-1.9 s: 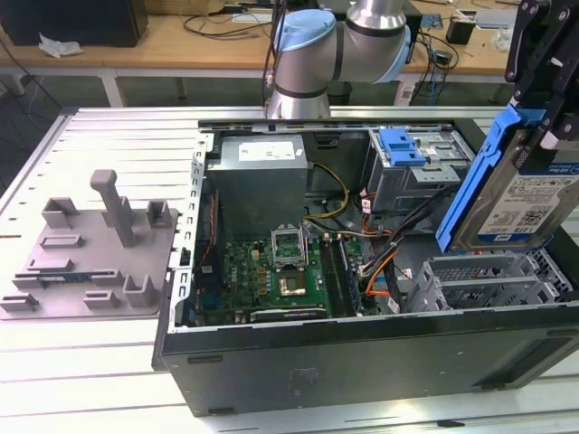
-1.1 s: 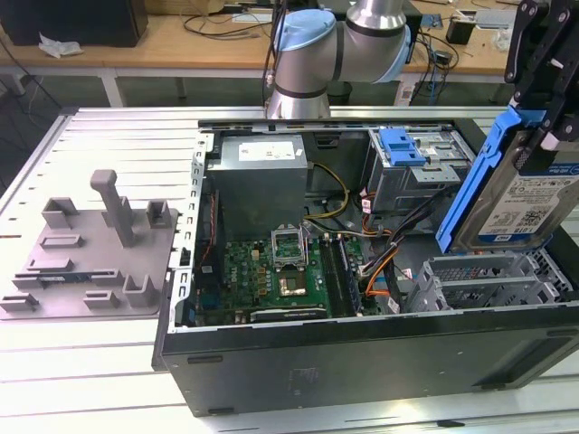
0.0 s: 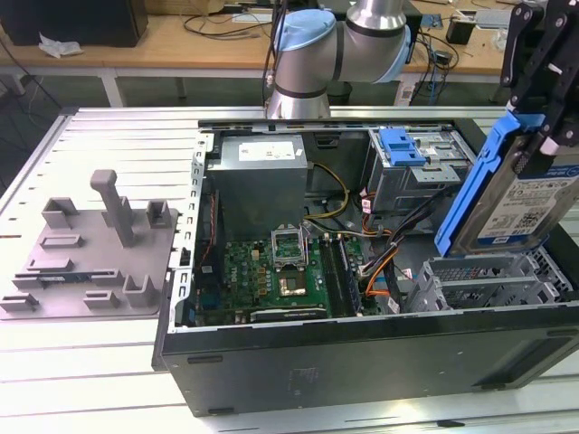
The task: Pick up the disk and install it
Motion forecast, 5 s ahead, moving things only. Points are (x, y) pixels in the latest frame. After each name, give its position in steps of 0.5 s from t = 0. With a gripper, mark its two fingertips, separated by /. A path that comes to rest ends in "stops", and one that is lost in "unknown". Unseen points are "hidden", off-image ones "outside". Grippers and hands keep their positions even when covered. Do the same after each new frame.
hard disk in blue caddy: (527, 185) (526, 187) (526, 188) (526, 190) (526, 191) (526, 192) (526, 194) (526, 195) (525, 197) stops
gripper: (506, 157)/(523, 178) (507, 159)/(524, 180) (506, 160)/(523, 181) (506, 161)/(522, 182) (506, 161)/(522, 182) (507, 162)/(523, 183) (507, 163)/(522, 184) (506, 166)/(521, 187) (506, 167)/(522, 188) stops

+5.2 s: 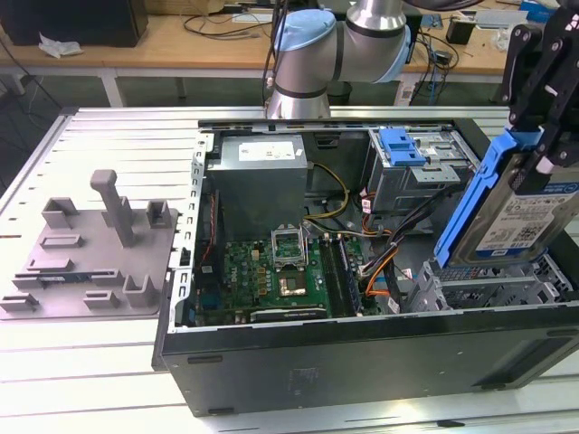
hard disk in blue caddy: (524, 202) (524, 203) (524, 205) (523, 207) (522, 209) (521, 210) (521, 212) (519, 214) (518, 216) (517, 218) (515, 221)
gripper: (504, 172)/(520, 193) (504, 174)/(520, 195) (504, 176)/(519, 197) (503, 178)/(519, 199) (502, 179)/(518, 201) (502, 181)/(517, 202) (501, 182)/(516, 204) (500, 184)/(515, 206) (499, 186)/(514, 208) (498, 189)/(513, 210) (497, 191)/(511, 212)

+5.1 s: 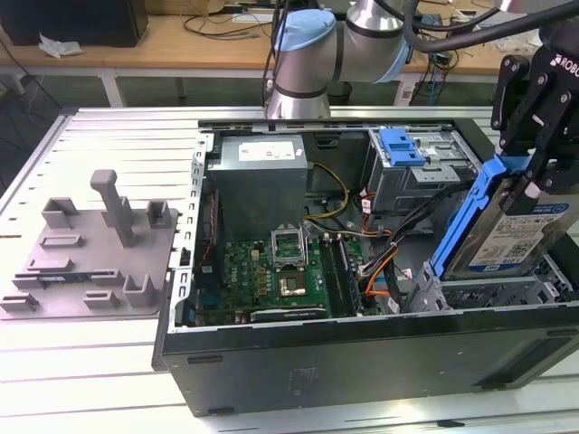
hard disk in blue caddy: (515, 222) (513, 225) (510, 229) (508, 232) (505, 236) (503, 239) (500, 243) (497, 247) (495, 250) (486, 265) (465, 296)
gripper: (496, 192)/(511, 213) (494, 195)/(509, 216) (491, 199)/(505, 221) (489, 203)/(503, 224) (487, 207)/(500, 228) (485, 210)/(498, 231) (483, 214)/(496, 235) (481, 217)/(493, 238) (479, 220)/(492, 241) stops

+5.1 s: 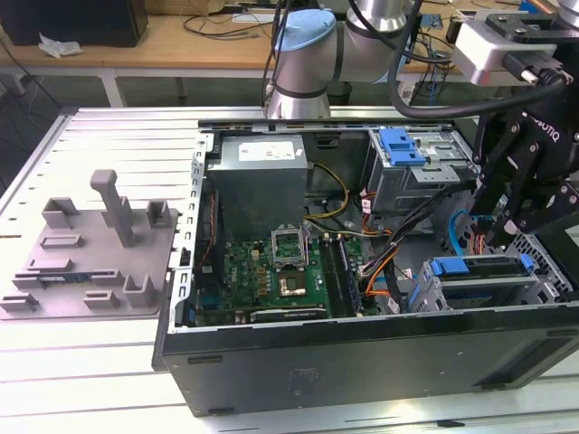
gripper: (478, 217)/(494, 244) (478, 217)/(494, 244) (478, 217)/(494, 244) (478, 217)/(494, 244) (476, 215)/(492, 241) (472, 209)/(488, 233) (466, 198)/(482, 220) (470, 194)/(486, 215) (474, 190)/(491, 209) (484, 187)/(502, 204) (499, 185)/(517, 202)

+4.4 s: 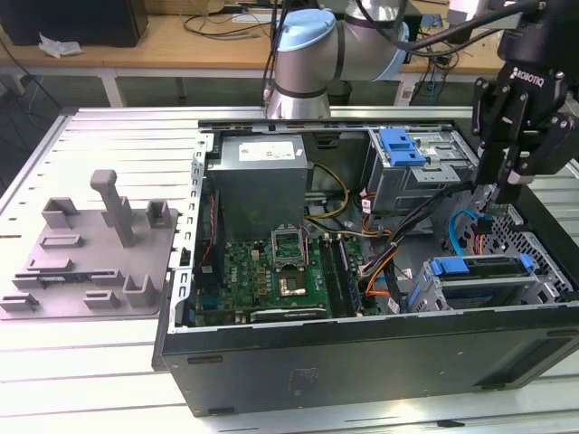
gripper: (482, 187)/(500, 205) (496, 186)/(515, 202) (506, 184)/(525, 201) (507, 184)/(524, 200) (499, 178)/(516, 192) (500, 179)/(516, 192) (500, 181)/(517, 193) (499, 182)/(516, 194) (499, 182)/(516, 193) (498, 185)/(514, 195) (494, 186)/(507, 196)

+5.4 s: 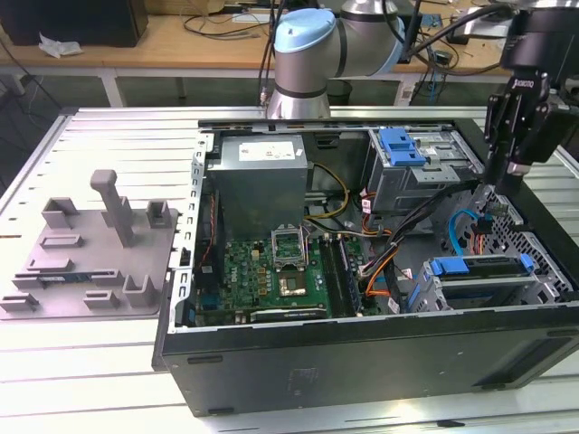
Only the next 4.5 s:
gripper: (490, 187)/(502, 197) (487, 189)/(496, 198) (488, 192)/(497, 200) (491, 192)/(501, 199) (492, 192)/(502, 199) (494, 193)/(504, 200) (492, 195)/(503, 201) (496, 197)/(509, 203) stops

